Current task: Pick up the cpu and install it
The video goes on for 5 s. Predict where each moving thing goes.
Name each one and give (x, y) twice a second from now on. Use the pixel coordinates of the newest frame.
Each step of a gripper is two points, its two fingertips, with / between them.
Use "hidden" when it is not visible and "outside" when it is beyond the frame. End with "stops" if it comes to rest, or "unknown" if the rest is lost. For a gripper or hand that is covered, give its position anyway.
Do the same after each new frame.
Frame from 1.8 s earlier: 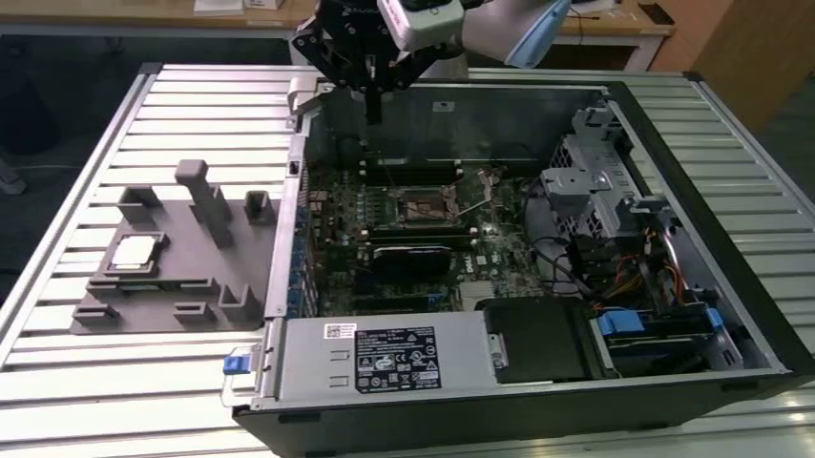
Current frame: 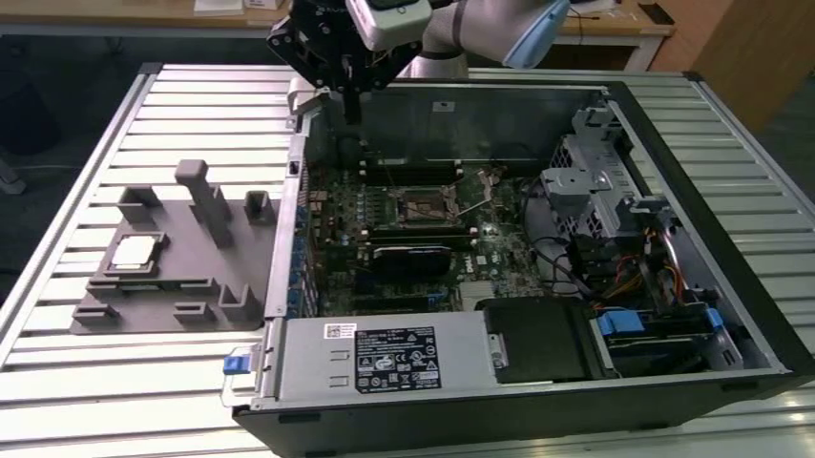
gripper: (358, 128)/(357, 128) (350, 128)/(349, 128) (341, 128)/(341, 128) (332, 128)/(332, 128) (322, 128)/(321, 128) (312, 128)/(311, 128) (303, 128)/(302, 128) (294, 128)/(293, 128) (287, 128)/(286, 128) (279, 128)/(279, 128) (271, 129)/(271, 129)

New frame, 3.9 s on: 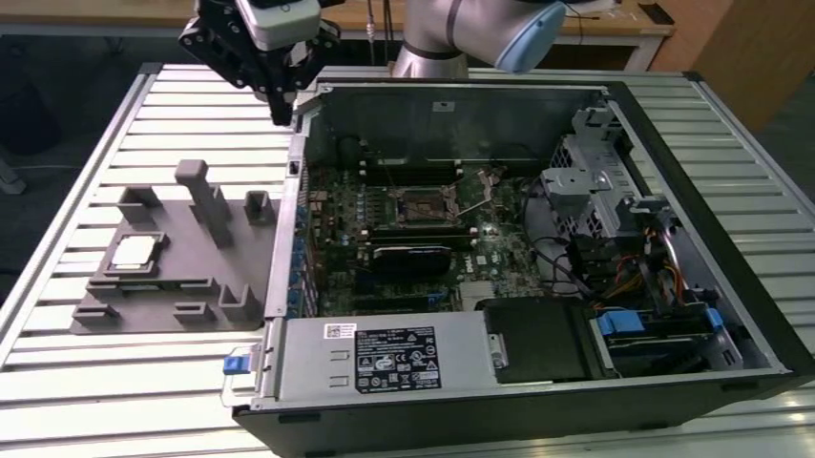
gripper: (288, 128)/(288, 128) (281, 128)/(280, 128) (273, 129)/(272, 128) (264, 129)/(264, 129) (257, 129)/(256, 129) (249, 129)/(248, 129) (240, 129)/(240, 129) (232, 129)/(232, 129) (224, 129)/(223, 129) (215, 129)/(215, 129) (206, 129)/(205, 129)

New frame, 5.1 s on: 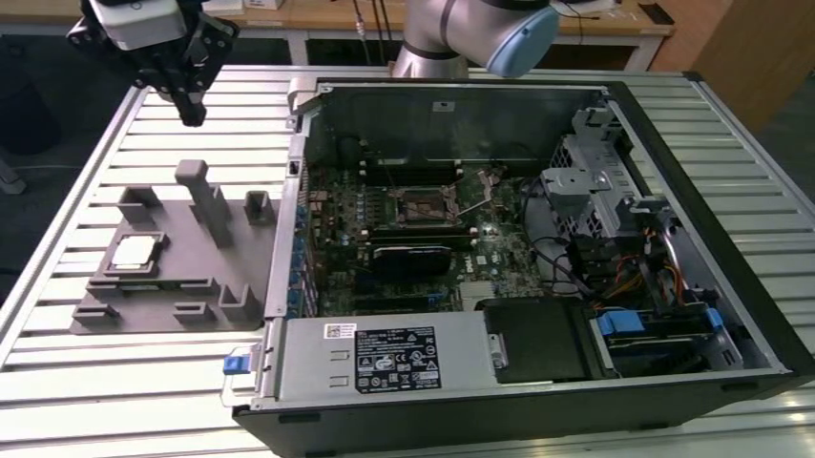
gripper: (204, 129)/(204, 129) (195, 129)/(195, 129) (186, 129)/(185, 129) (177, 129)/(177, 129) (169, 129)/(168, 129) (160, 129)/(159, 129) (151, 129)/(151, 129) (142, 129)/(142, 129) (134, 131)/(133, 131) (130, 134)/(129, 134) (131, 139)/(130, 139)

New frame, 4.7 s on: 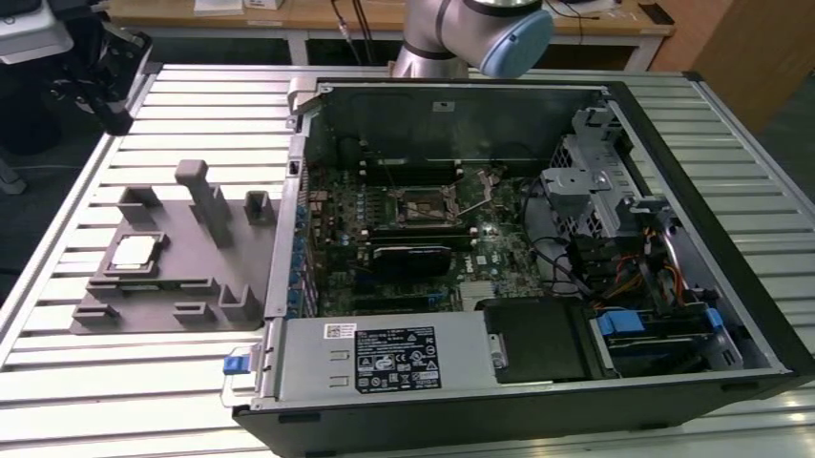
gripper: (130, 136)/(129, 136) (131, 140)/(130, 140) (131, 143)/(131, 143) (132, 145)/(131, 145) (132, 148)/(131, 148) (133, 151)/(132, 151) (134, 155)/(134, 155) (134, 159)/(134, 159) (134, 163)/(133, 163) (133, 167)/(133, 167) (132, 171)/(132, 171)

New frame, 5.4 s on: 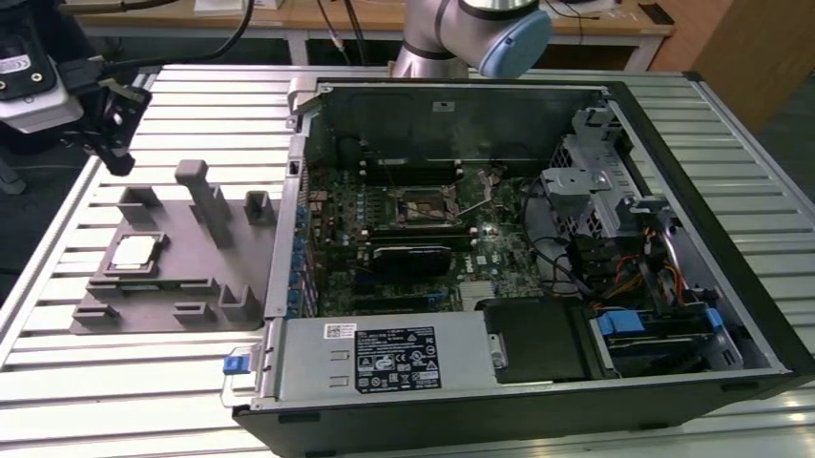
gripper: (131, 175)/(131, 175) (129, 179)/(129, 179) (127, 182)/(126, 182) (124, 185)/(124, 185) (123, 186)/(122, 186) stops

